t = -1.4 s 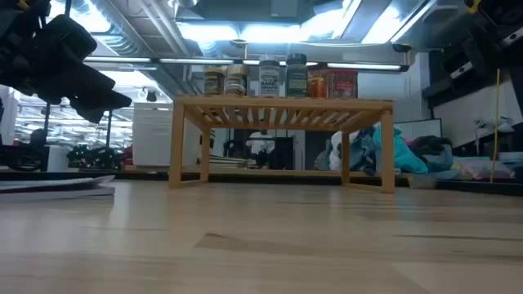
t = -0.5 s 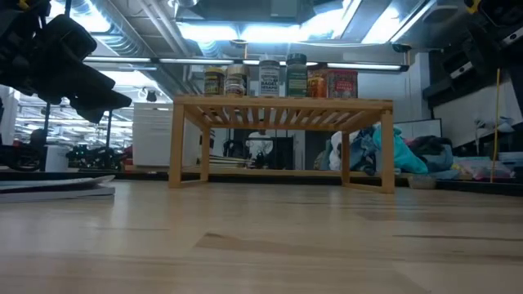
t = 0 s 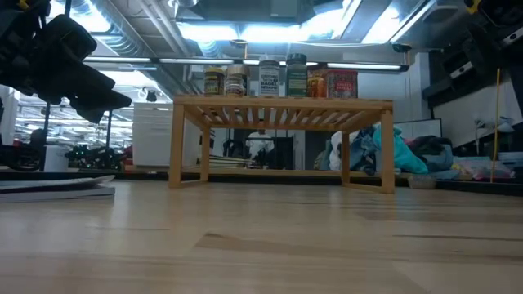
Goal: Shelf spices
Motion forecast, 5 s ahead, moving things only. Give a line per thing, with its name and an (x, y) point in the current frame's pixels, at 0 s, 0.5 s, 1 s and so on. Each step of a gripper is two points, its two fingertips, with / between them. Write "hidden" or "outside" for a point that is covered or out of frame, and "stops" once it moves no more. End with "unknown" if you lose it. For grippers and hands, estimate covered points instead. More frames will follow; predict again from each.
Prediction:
robot's left gripper: (128, 104)/(112, 90) (128, 104)/(112, 90) (128, 105)/(112, 90) (128, 104)/(112, 90) (129, 105)/(113, 90) (143, 95)/(138, 86) (153, 50)/(155, 44) (161, 48)/(168, 45) (176, 56)/(185, 55) (156, 61)/(164, 62) (120, 29)/(125, 27)

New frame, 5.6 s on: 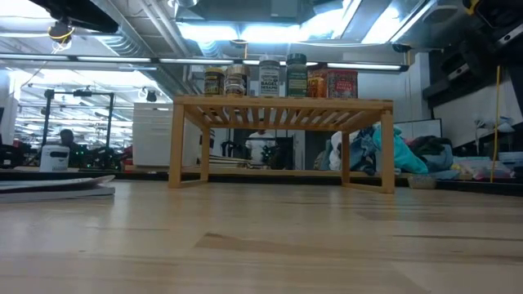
robot's left gripper: (119, 33)/(121, 30) (153, 62)/(154, 59) (171, 80)/(175, 78) (184, 89)/(188, 87) (189, 82)/(193, 80) (188, 79)/(191, 75) (188, 85)/(192, 78) (194, 84)/(197, 76) (205, 91)/(206, 82) (211, 92)/(211, 84) (212, 90)/(212, 83)
robot's right gripper: outside/(465, 20) outside/(456, 26) stops

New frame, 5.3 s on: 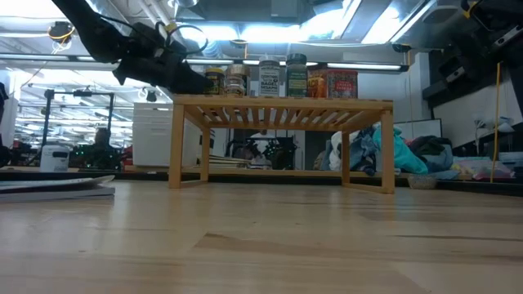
brown spice jar with yellow lid: (214, 85) (215, 85) (216, 85) (217, 85) (217, 85) (217, 85) (217, 84) (215, 83) (209, 76) (198, 64) (178, 45)
robot's left gripper: (213, 90)/(212, 84) (213, 89)/(213, 84) (213, 89)/(213, 85) (213, 89)/(213, 83) (221, 94)/(219, 87) (223, 92)/(220, 86) (225, 90)/(222, 85) (225, 91)/(222, 86) (223, 83)/(221, 78) (204, 65)/(203, 60) (186, 45)/(186, 37)

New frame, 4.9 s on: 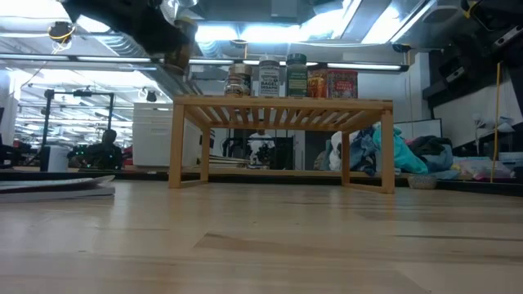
brown spice jar with yellow lid: (180, 46) (170, 42) (165, 58) (160, 74) (185, 95) (210, 116) (241, 135) (292, 142) (325, 149) (331, 155) (330, 156)
robot's left gripper: (188, 48)/(188, 41) (179, 47)/(181, 37) (177, 57)/(179, 44) (172, 78)/(174, 65) (188, 105)/(193, 95) (204, 133)/(213, 123) (249, 135)/(260, 127) (304, 142)/(318, 135) (333, 145)/(349, 141) (331, 153)/(349, 150) (332, 156)/(351, 153)

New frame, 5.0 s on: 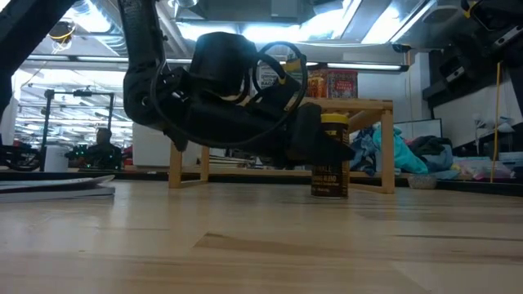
robot's left gripper: (332, 156)/(351, 153) (333, 152)/(355, 149) (335, 140)/(359, 135) (336, 115)/(360, 108) (324, 60)/(345, 51) outside outside outside outside (172, 14)/outside (173, 21)/(179, 5)
robot's right gripper: outside/(457, 26) outside/(457, 26) outside/(457, 26) outside/(457, 26) outside/(457, 26) outside/(457, 26) outside/(424, 22) outside outside (424, 5)/(412, 28) outside/(419, 19)

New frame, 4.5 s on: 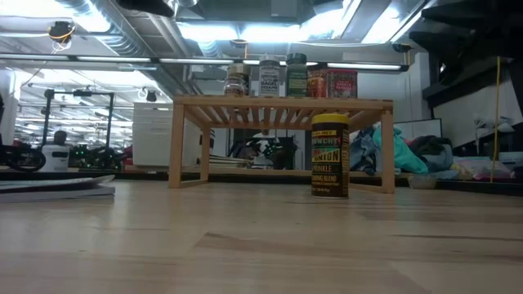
robot's left gripper: (172, 14)/outside (173, 21)/(179, 5) stops
robot's right gripper: (424, 5)/(412, 28) outside/(419, 19) (427, 7)/(413, 28) (396, 38)/(395, 45) (360, 57)/(364, 57) (365, 64)/(368, 64) (381, 43)/(385, 43) (380, 58)/(382, 60) (372, 64)/(372, 69) (367, 72)/(368, 80) (364, 74)/(361, 84)

